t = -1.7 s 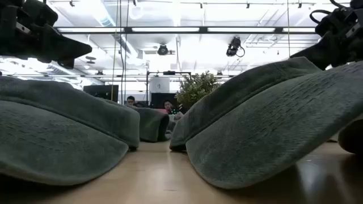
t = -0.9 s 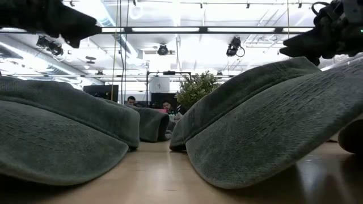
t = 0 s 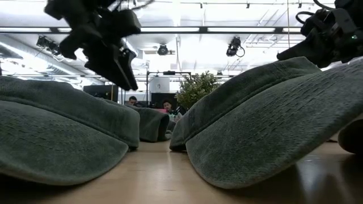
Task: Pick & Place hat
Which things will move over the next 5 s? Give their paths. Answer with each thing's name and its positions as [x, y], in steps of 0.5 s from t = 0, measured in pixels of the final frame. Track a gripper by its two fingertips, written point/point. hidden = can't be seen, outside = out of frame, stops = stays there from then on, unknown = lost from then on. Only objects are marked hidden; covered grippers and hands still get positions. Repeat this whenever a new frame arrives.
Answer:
green visor hat: [129, 121] [133, 97] [137, 72] [130, 78] [119, 97] [110, 113] [109, 116] stops
robot's left gripper: [136, 91]/[129, 91] [136, 118]/[124, 124] [142, 76]/[142, 76] [128, 61]/[128, 61] [121, 96]/[121, 96] [112, 110]/[110, 112] [127, 100]/[122, 104] [131, 56]/[125, 52] [79, 59]/[67, 43] [49, 79]/[24, 56] [36, 123]/[9, 106]
robot's right gripper: [276, 58]/[273, 65] [277, 60]/[273, 66] [277, 64]/[275, 71] [278, 67]/[275, 73] [278, 68]/[275, 74] [278, 68]/[275, 74] [278, 68]/[275, 74] [278, 69]/[276, 75] [279, 72]/[276, 77] [278, 49]/[273, 57] [275, 8]/[266, 19]

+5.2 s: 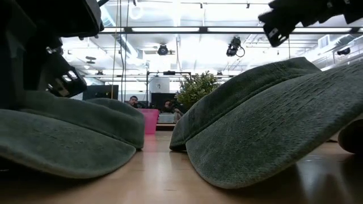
green visor hat: [65, 133] [77, 74] [104, 58] [109, 74] [114, 90] [118, 103] stops
green visor hat: [269, 120] [269, 120] [269, 120] [269, 120] [269, 120] [269, 120] [269, 120] [270, 121] [275, 127] [272, 126] [256, 116]
robot's left gripper: [31, 118]/[19, 112] [72, 54]/[70, 53] [96, 52]/[95, 52] [105, 70]/[104, 70] [108, 99]/[106, 99] [113, 103]/[106, 104] [119, 92]/[108, 97] [134, 33]/[131, 29] [132, 29]/[131, 21] [132, 35]/[130, 27] [139, 35]/[137, 25]
robot's right gripper: [270, 8]/[260, 20] [257, 32]/[247, 42] [251, 27]/[240, 35] [251, 27]/[240, 36] [246, 35]/[237, 43] [246, 35]/[237, 43] [243, 15]/[233, 26] outside/[232, 9] [288, 73]/[260, 96] [312, 32]/[286, 62] [294, 79]/[283, 87]

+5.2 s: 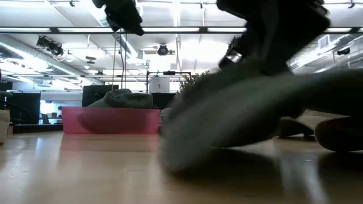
green visor hat: [250, 112] [182, 79] [165, 78] [148, 65] [128, 52] [122, 77] [118, 98] stops
robot's left gripper: [143, 33]/[141, 22] [166, 35]/[155, 27] [168, 62]/[161, 57] [134, 76]/[133, 76] [112, 31]/[112, 31] [123, 60]/[123, 60] [111, 99]/[110, 100] [114, 103]/[111, 103] [133, 72]/[129, 72] [147, 55]/[147, 51] [167, 24]/[164, 16]
robot's right gripper: [262, 73]/[260, 75] [194, 62]/[194, 62] [181, 61]/[181, 61] [185, 56]/[181, 58] [197, 46]/[189, 49] [197, 47]/[189, 50] [193, 51]/[186, 53] [192, 51]/[186, 54] [216, 30]/[209, 36] [302, 64]/[303, 65] [320, 89]/[323, 87]

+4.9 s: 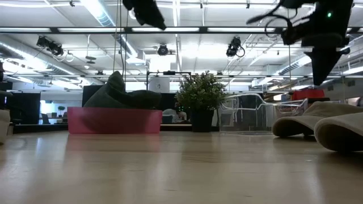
beige visor hat: [319, 120] [319, 120] [315, 121] [269, 60] [265, 69] [268, 100] [263, 107] [258, 113] stops
robot's left gripper: [164, 30]/[162, 23] [173, 54]/[172, 51] [170, 75]/[170, 71] [170, 75]/[170, 71] [171, 73]/[171, 69] [171, 73]/[172, 69] [170, 73]/[172, 69] [170, 74]/[171, 69] [169, 76]/[170, 70] [170, 59]/[165, 47] [170, 56]/[163, 47]
robot's right gripper: [317, 85]/[319, 83] [318, 111]/[324, 110] [313, 115]/[314, 115] [253, 36]/[254, 36] [259, 58]/[259, 58] [254, 91]/[254, 91] [250, 104]/[251, 103] [246, 73]/[249, 74] [291, 42]/[293, 53] outside outside

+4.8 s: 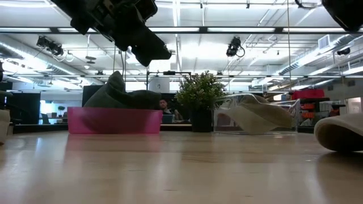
beige visor hat: [347, 133] [344, 132] [337, 128] [291, 79] [263, 77] [258, 103] [260, 113] stops
robot's left gripper: [169, 56]/[162, 46] [169, 58]/[162, 48] [169, 58]/[162, 49] [170, 56]/[164, 46] [171, 56]/[164, 46] [170, 56]/[164, 46] [170, 57]/[164, 46] [137, 52]/[129, 38] outside outside outside
robot's right gripper: outside outside outside [298, 53]/[298, 53] [259, 67]/[259, 67] [257, 97]/[257, 97] [259, 110]/[259, 109] [265, 88]/[266, 86] [233, 56]/[235, 58] [228, 49]/[230, 52] [225, 47]/[228, 50]

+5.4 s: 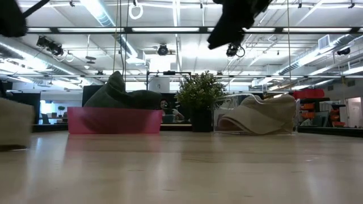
beige visor hat: [10, 124] [48, 114] [85, 105] [123, 95] [137, 102] [151, 109] [177, 100] [211, 80] [245, 60] [254, 76] [257, 101]
robot's left gripper: outside [63, 88]/[63, 88] [109, 84]/[109, 84] [128, 64]/[128, 64] [139, 81]/[139, 81] [149, 78]/[149, 78] [151, 79]/[151, 79] [159, 72]/[157, 71] [166, 64]/[163, 63] stops
robot's right gripper: [210, 41]/[211, 47] [177, 45]/[173, 54] [144, 51]/[142, 56] [153, 68]/[152, 74] [148, 58]/[149, 69] [156, 77]/[159, 85] [155, 103]/[156, 106] [179, 95]/[179, 95] [244, 53]/[244, 53] [257, 85]/[257, 85] [256, 102]/[254, 102]

